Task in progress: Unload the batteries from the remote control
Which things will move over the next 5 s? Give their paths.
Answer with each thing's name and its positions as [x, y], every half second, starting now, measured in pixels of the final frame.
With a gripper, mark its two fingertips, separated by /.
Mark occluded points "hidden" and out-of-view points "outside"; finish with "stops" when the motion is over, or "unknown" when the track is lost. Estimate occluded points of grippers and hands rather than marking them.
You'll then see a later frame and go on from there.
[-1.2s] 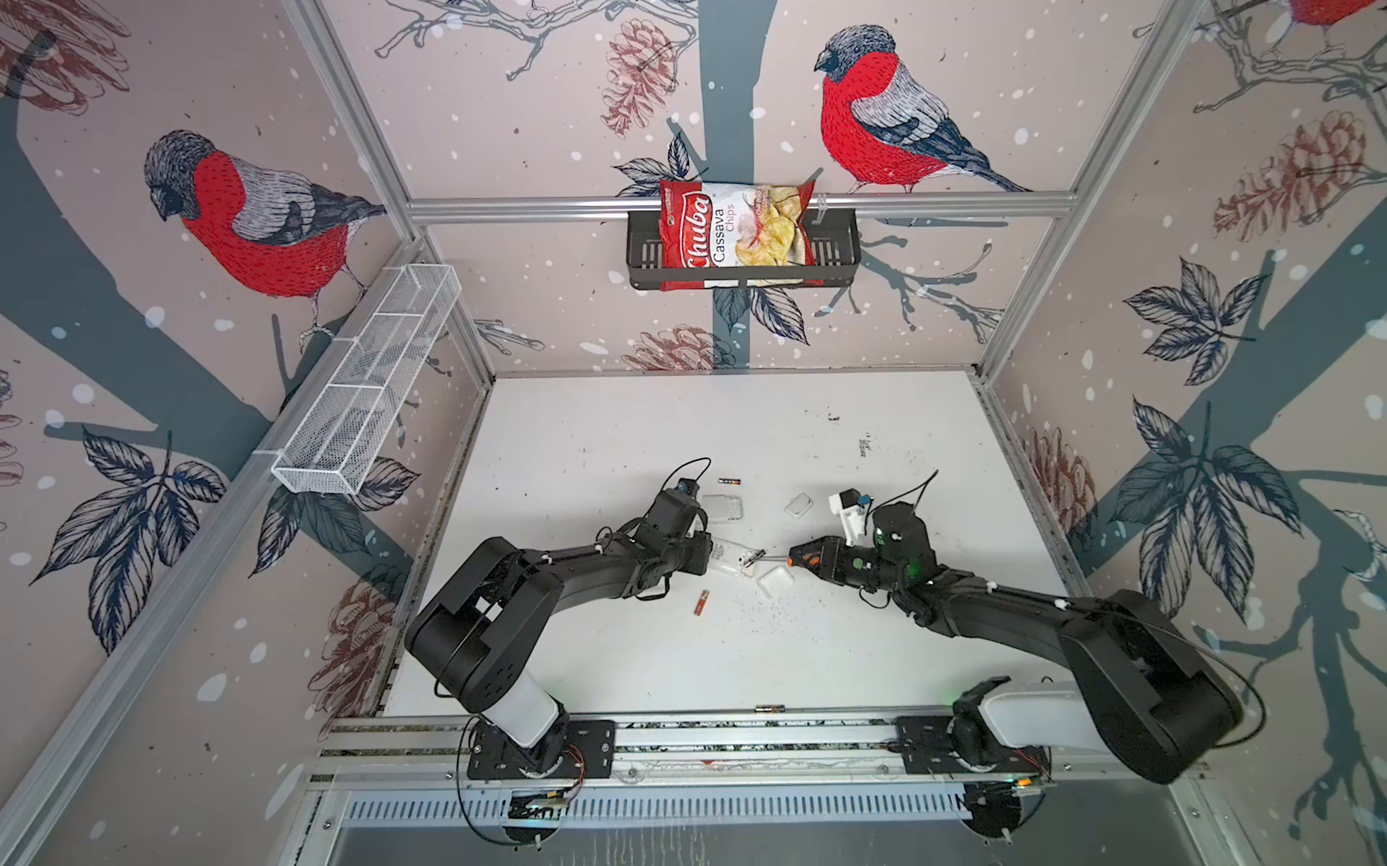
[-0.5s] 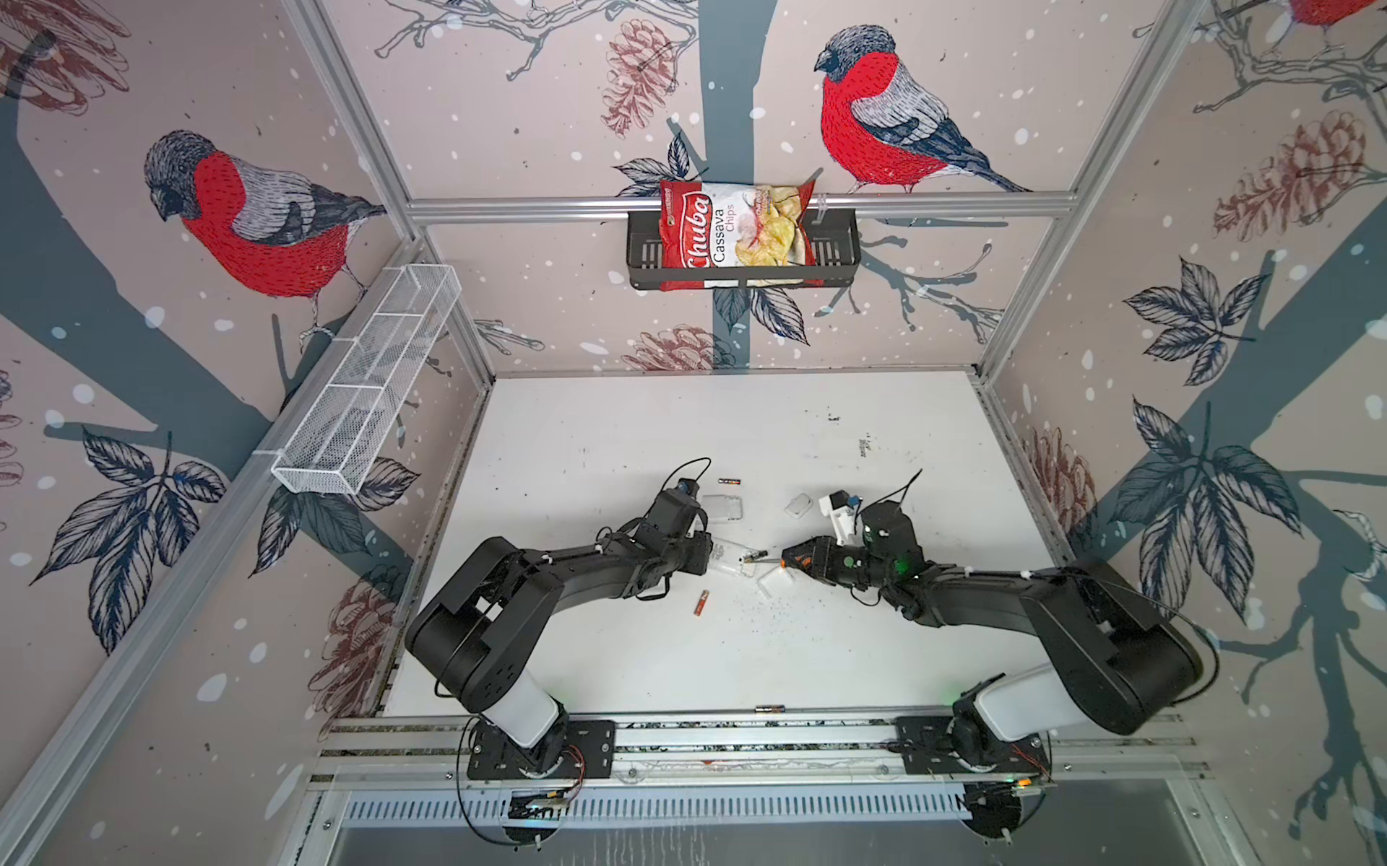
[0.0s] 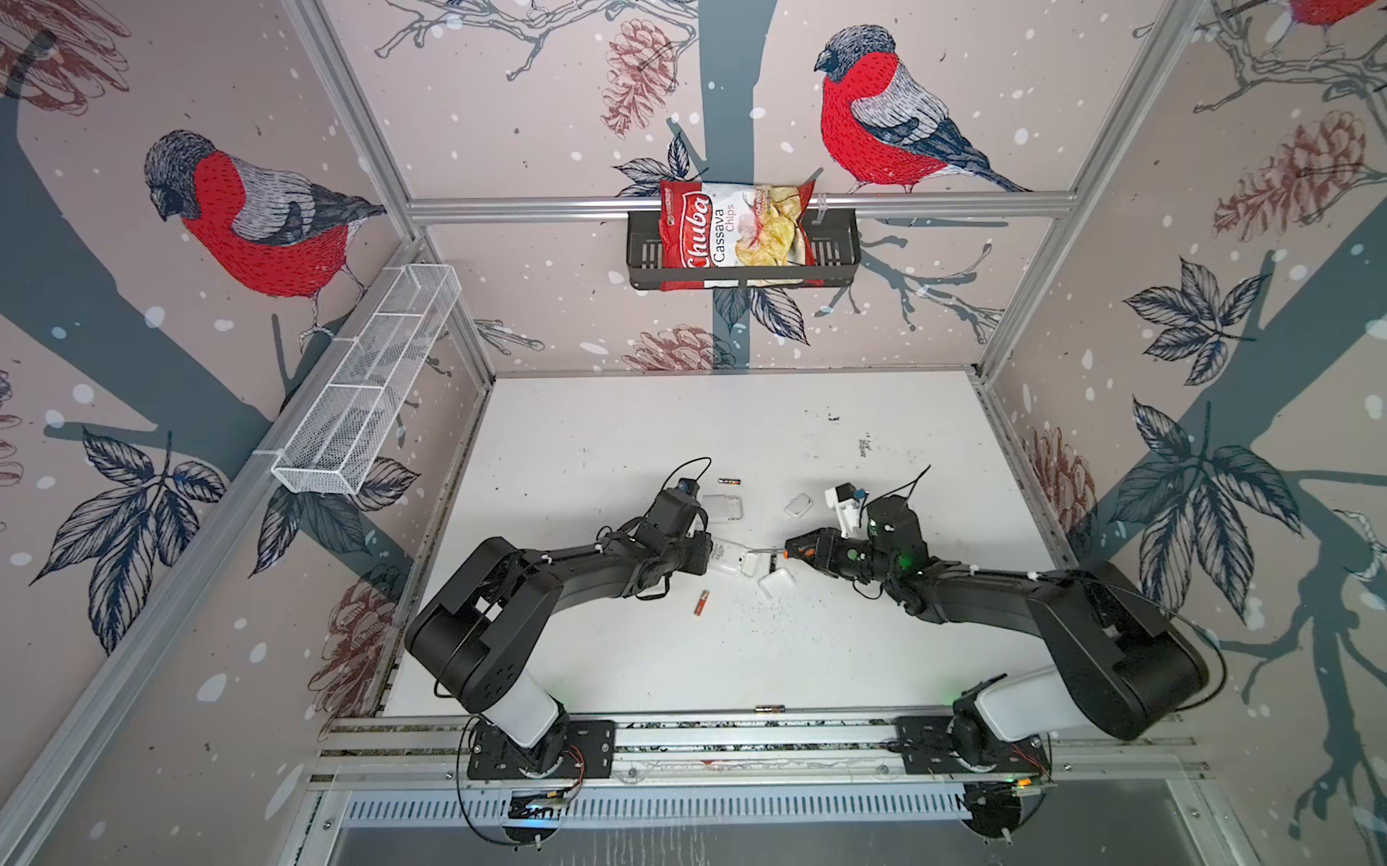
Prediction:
orange-handled screwdriver: [789, 550] [811, 528] [858, 538] [847, 522] [787, 522] [769, 504] stops
robot's left gripper: [690, 543]/[712, 547] [678, 536]/[719, 544] [657, 525]/[707, 532] [639, 523]/[690, 526] [611, 500]/[664, 493] [539, 449]/[600, 433] [529, 491]/[584, 487] [537, 494]/[589, 489] [533, 490]/[586, 483] [535, 493]/[588, 488] [534, 482]/[587, 476]
robot's right gripper: [787, 545]/[792, 547] [811, 525]/[817, 529] [860, 535]/[867, 539] [844, 520]/[855, 526] [833, 486]/[853, 495] [902, 467]/[957, 480] [942, 496]/[1003, 516] [925, 508]/[982, 522] [927, 473]/[982, 486] stops

